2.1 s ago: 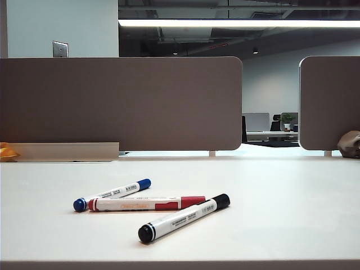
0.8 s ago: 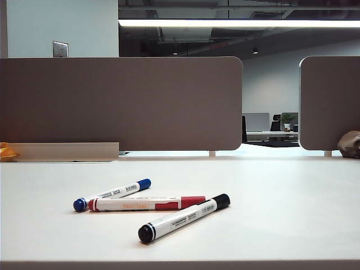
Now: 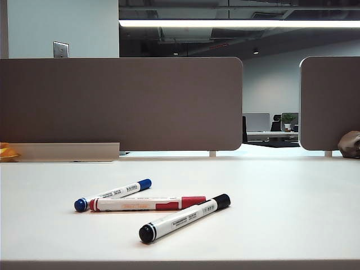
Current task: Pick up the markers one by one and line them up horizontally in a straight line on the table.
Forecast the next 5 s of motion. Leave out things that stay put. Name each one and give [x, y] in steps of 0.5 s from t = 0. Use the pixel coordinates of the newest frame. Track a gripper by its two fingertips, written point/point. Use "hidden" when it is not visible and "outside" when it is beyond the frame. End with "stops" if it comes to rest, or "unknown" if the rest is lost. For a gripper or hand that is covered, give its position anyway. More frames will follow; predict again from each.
black-capped marker: [184, 218] [184, 218] [184, 218] [184, 218] [184, 218] [184, 218] [184, 218] [184, 218] [191, 216] [202, 213] [218, 214]
robot's left gripper: outside outside [22, 84]/[24, 84] [20, 116]/[22, 114] [15, 122]/[16, 122] outside outside stops
robot's right gripper: outside outside [218, 124]/[227, 131] [225, 143]/[235, 148] [228, 171]/[225, 169] [229, 185]/[219, 181] [176, 181]/[162, 172] [185, 210]/[168, 199] [184, 232]/[172, 223] [214, 222]/[206, 218] [231, 222]/[225, 219]

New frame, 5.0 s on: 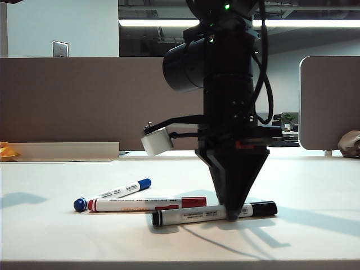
black-capped marker: [214, 214] [254, 214] [277, 205] [269, 202] [259, 202] [256, 201] stops
red-capped marker: [147, 205] [147, 205] [147, 205] [147, 205] [144, 205] [140, 205] stops
robot's left gripper: outside outside outside outside outside outside outside outside [39, 97]/[41, 97] [91, 137]/[95, 136] [110, 160]/[116, 160]
robot's right gripper: [229, 222]/[223, 219] [271, 223]/[265, 220] [286, 213]/[281, 210] [275, 210]/[271, 207] [264, 211]/[260, 208] [264, 214]/[254, 205] [267, 206]/[254, 195] [253, 165]/[242, 156] [230, 13]/[230, 13] outside outside

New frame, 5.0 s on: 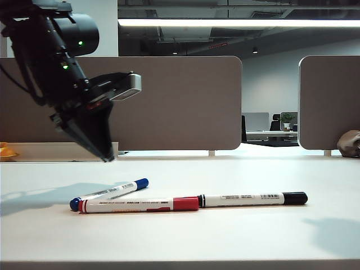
blue-capped marker: [110, 195] [110, 195] [110, 195] [105, 193] [90, 193] [44, 196] [4, 201] [9, 195] [11, 198] [8, 208] [7, 209]
robot's left gripper: [108, 161]/[113, 161] [112, 168]/[122, 167] [112, 190]/[123, 190] [107, 196]/[116, 198] [90, 198]/[94, 200] [39, 202]/[42, 206] outside [4, 201]/outside [8, 205]/[0, 208] [7, 208]/outside [7, 216]/outside

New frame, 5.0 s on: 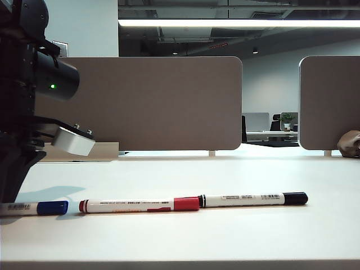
blue-capped marker: [7, 209] [9, 209] [15, 209] [19, 209] [22, 208] stops
robot's left gripper: [6, 216]/outside [11, 216]/outside [23, 217]/[12, 220] [22, 216]/[12, 220] [28, 214]/[18, 218] [29, 212]/[14, 219] [33, 192]/[17, 200] [17, 84]/[17, 85] outside outside [23, 12]/[25, 11]

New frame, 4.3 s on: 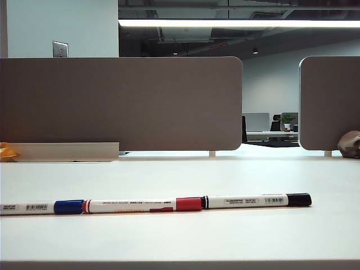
robot's left gripper: outside outside [34, 57]/[35, 57] [36, 96]/[38, 96] [30, 147]/[32, 147] [22, 147]/[25, 147] [22, 146]/[25, 147] [22, 141]/[24, 141] outside outside outside
robot's right gripper: outside outside [308, 36]/[309, 37] [310, 85]/[310, 85] [313, 108]/[314, 109] [327, 148]/[327, 147] [336, 170]/[336, 170] [336, 169]/[337, 168] outside outside outside

